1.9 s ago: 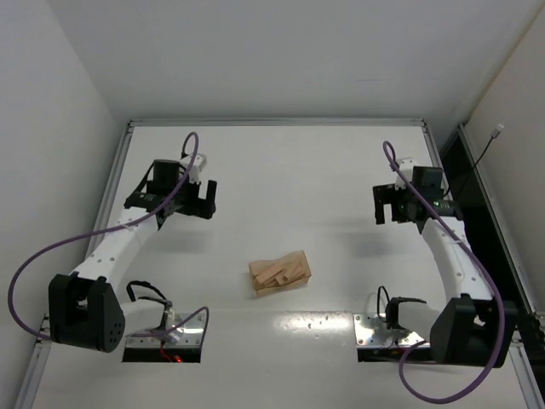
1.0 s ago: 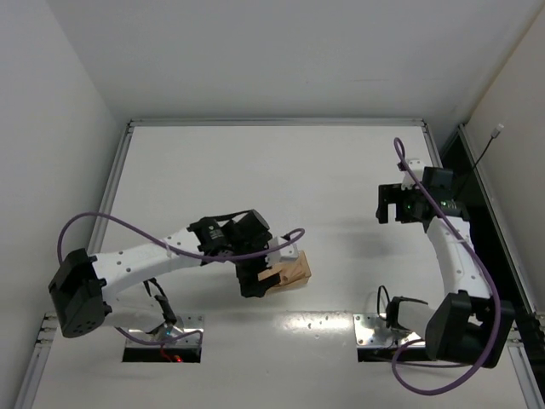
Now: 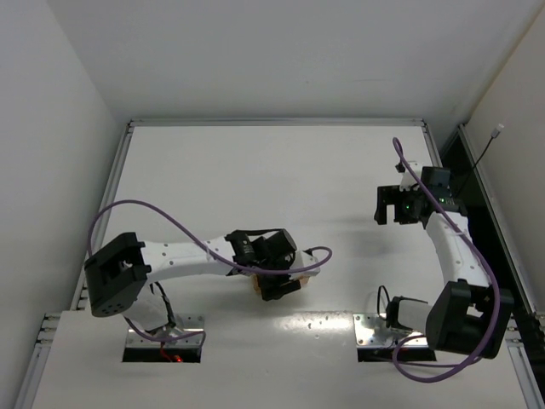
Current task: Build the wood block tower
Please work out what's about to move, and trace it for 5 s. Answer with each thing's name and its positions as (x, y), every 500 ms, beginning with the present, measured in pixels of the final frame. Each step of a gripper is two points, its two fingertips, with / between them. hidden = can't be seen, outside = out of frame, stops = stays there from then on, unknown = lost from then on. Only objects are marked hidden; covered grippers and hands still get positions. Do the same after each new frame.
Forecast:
translucent amber plastic box: (279, 273) (279, 273) (281, 254) (284, 204) (289, 236) (292, 232) (293, 229) (289, 228) (285, 223) (281, 215) (282, 212)
wood block: hidden hidden hidden hidden hidden hidden (287, 238) (283, 236) (276, 233) (268, 226) (257, 222)
wood block: hidden hidden hidden hidden hidden hidden (285, 242) (281, 240) (274, 236) (266, 230) (255, 226)
wood block: hidden hidden hidden hidden (286, 242) (286, 241) (284, 241) (278, 240) (266, 236) (258, 231) (246, 227)
wood block: hidden hidden hidden (279, 219) (284, 252) (286, 249) (286, 246) (282, 244) (277, 240) (269, 235) (256, 230)
wood block: hidden hidden hidden (292, 197) (295, 229) (295, 227) (295, 225) (292, 223) (286, 222) (279, 220) (272, 221)
wood block: hidden hidden hidden (294, 201) (297, 234) (296, 234) (294, 233) (290, 233) (284, 231) (277, 229) (267, 230)
wood block: hidden hidden hidden (298, 204) (300, 238) (298, 237) (295, 237) (292, 236) (287, 235) (281, 231) (273, 234)
robot's left gripper: (276, 281)/(279, 297) (276, 290)/(277, 298) (279, 283)/(279, 283) (289, 209)/(289, 209) (292, 257)/(292, 257) (299, 253)/(299, 253) (294, 234)/(294, 234) (291, 230)/(291, 230) (289, 222)/(289, 222) (283, 210)/(283, 210) (284, 210)/(284, 210)
robot's right gripper: (375, 217)/(402, 214) (375, 217)/(402, 214) (374, 217)/(401, 215) (372, 218)/(398, 216) (371, 218)/(397, 217) (370, 220)/(395, 218) (370, 220)/(395, 219) (369, 221)/(393, 220) stops

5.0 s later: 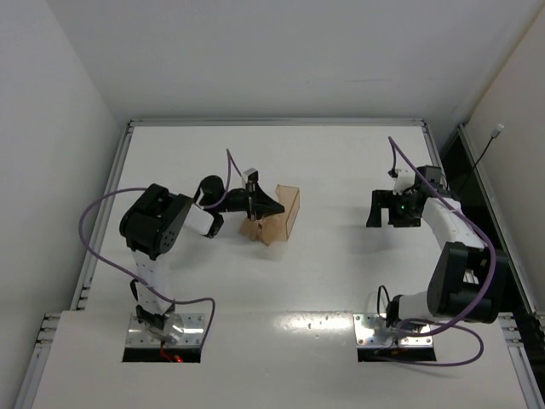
translucent amber plastic box: (282, 213) (292, 198) (239, 165) (157, 148) (146, 154) (143, 154) hidden (143, 154) stops
wood block: (257, 222) (253, 204) (251, 199) (251, 199) (251, 199) (251, 199) (251, 199) (251, 199) hidden (251, 199) (253, 197)
wood block: (255, 227) (253, 212) (252, 207) stops
wood block: (247, 227) (236, 223) stops
robot's left gripper: (284, 211)/(284, 211) (296, 212)/(296, 212) (246, 175)/(246, 175) (163, 148)/(163, 148) (156, 154)/(157, 154) (150, 162)/(167, 160) (206, 116)/(228, 130) (242, 207)/(252, 227) (248, 185)/(254, 207) (248, 185)/(252, 203) (251, 184)/(254, 197)
robot's right gripper: (367, 224)/(391, 224) (367, 224)/(389, 223) (369, 218)/(394, 214) (368, 217)/(393, 213) (368, 218)/(393, 213) (368, 218)/(393, 213) (365, 214)/(389, 205) (365, 202)/(389, 191) (367, 208)/(391, 197) stops

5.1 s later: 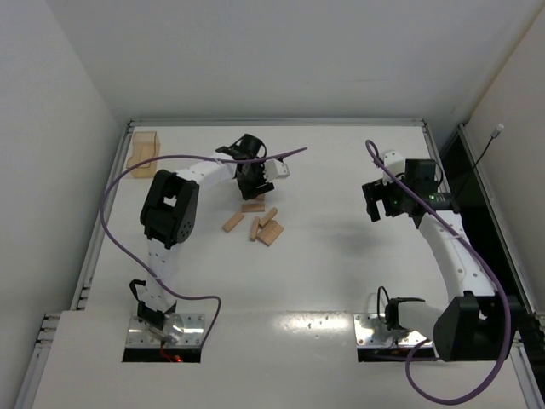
wood block: (253, 197) hidden (258, 198) (264, 197) (271, 194) (274, 196) (274, 195) (274, 195) hidden hidden hidden
robot's left gripper: (251, 185)/(255, 197) (257, 190)/(260, 207) (262, 196)/(263, 200) (266, 197)/(269, 199) (271, 189)/(275, 188) (274, 193)/(278, 193) (269, 193)/(284, 193) (208, 129)/(236, 123) (170, 171)/(194, 160) (174, 176)/(195, 164) (174, 178)/(194, 165)
robot's right gripper: (367, 210)/(391, 199) (368, 210)/(392, 200) (368, 211)/(392, 201) (368, 211)/(392, 201) (366, 212)/(390, 203) (367, 212)/(391, 203) (367, 212)/(392, 203) (327, 226)/(339, 206) (286, 223)/(283, 208) (266, 221)/(262, 211) (266, 224)/(261, 215)

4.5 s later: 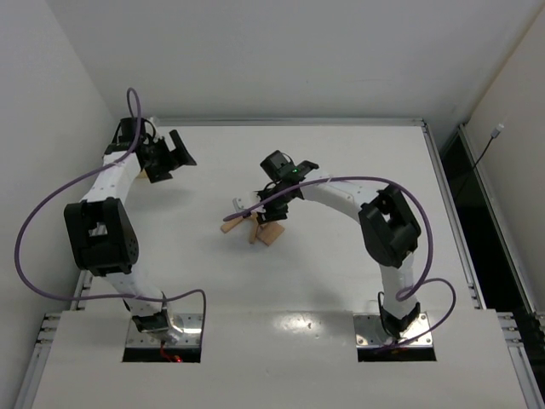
wood block: (269, 219) (269, 219) (269, 219) (269, 219) (295, 186) (306, 197) (309, 204) (311, 204) (311, 204) (306, 203) (296, 198)
robot's right gripper: (266, 221)/(262, 211) (266, 224)/(261, 215) (267, 224)/(264, 220) (268, 225)/(267, 224) (286, 182)/(287, 181) (308, 195)/(309, 195) (310, 200)/(312, 202) (320, 186)/(329, 188) (310, 199)/(323, 197) (304, 205)/(317, 204) (309, 209)/(312, 209)

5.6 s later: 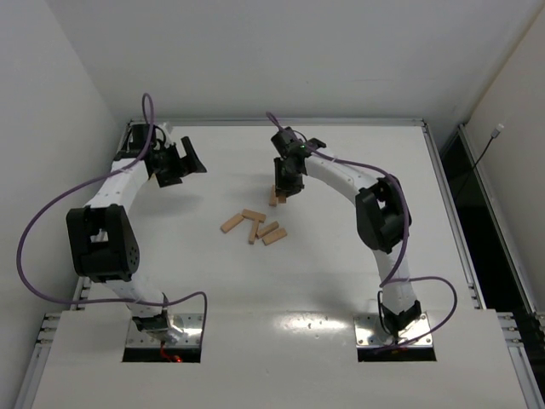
robot's right gripper: (280, 195)/(284, 195) (278, 199)/(282, 199) (268, 196)/(272, 197) (269, 196)/(273, 196) (271, 195)/(275, 195) (271, 194)/(277, 195) (270, 199)/(279, 200) stops

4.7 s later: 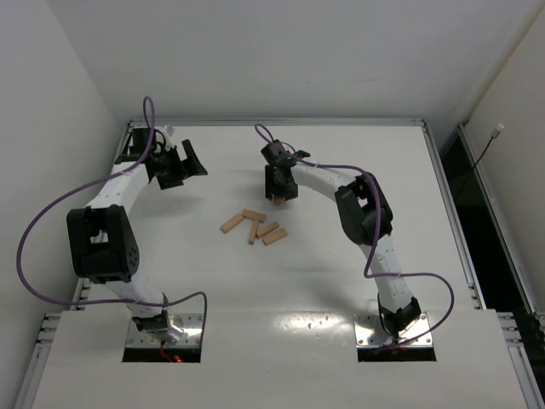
robot's left gripper: (185, 183)/(206, 173) (185, 183)/(206, 173) (183, 182)/(204, 173) (184, 183)/(204, 174) (184, 183)/(205, 173) (184, 183)/(205, 173) (184, 185)/(205, 175) (209, 197)/(232, 201) (214, 225)/(234, 234) (220, 218)/(241, 229) (228, 219)/(239, 227)
robot's right gripper: (272, 199)/(284, 198) (270, 202)/(279, 201) (269, 204)/(278, 203) (270, 203)/(279, 202) (273, 202)/(282, 201) (276, 203)/(285, 202) (270, 204)/(279, 202) (304, 184)/(313, 178) (346, 176)/(366, 164) (351, 181)/(373, 168) (352, 183)/(374, 171)

